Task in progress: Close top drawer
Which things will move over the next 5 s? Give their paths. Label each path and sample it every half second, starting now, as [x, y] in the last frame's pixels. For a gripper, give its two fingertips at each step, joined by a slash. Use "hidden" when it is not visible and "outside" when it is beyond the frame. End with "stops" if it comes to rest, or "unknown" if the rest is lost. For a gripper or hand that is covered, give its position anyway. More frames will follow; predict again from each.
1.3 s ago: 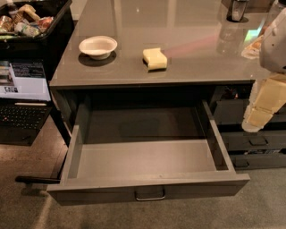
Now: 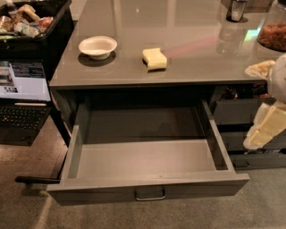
dark gray drawer with metal handle: [146, 148] [146, 148] [146, 148] [146, 148] [146, 148] [146, 148] [146, 148] [146, 148] [146, 148] [145, 140] [144, 131]
robot gripper with yellow fingers: [246, 71]/[248, 146] [235, 92]/[237, 161] [231, 102]/[233, 168] [230, 112]/[236, 177] [229, 137]/[233, 186] [226, 161]/[227, 189] [222, 175]/[223, 193] [218, 189]/[219, 197] [210, 189]/[211, 194] [200, 177]/[202, 191] [191, 161]/[199, 197]

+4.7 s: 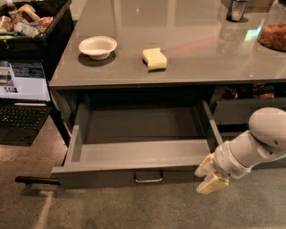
dark gray drawer with metal handle: [145, 137] [143, 123] [142, 115] [142, 115] [142, 115] [141, 111] [141, 104] [140, 99] stops
robot gripper with yellow fingers: [196, 174]/[198, 191] [189, 152]/[197, 196] [186, 142]/[195, 194] [186, 141]/[191, 185] [184, 140]/[184, 159] [181, 133]/[182, 137] [179, 120]/[179, 138] [181, 112]/[180, 148] [189, 114]/[189, 161] [187, 113]/[187, 159] [185, 111]/[183, 154]

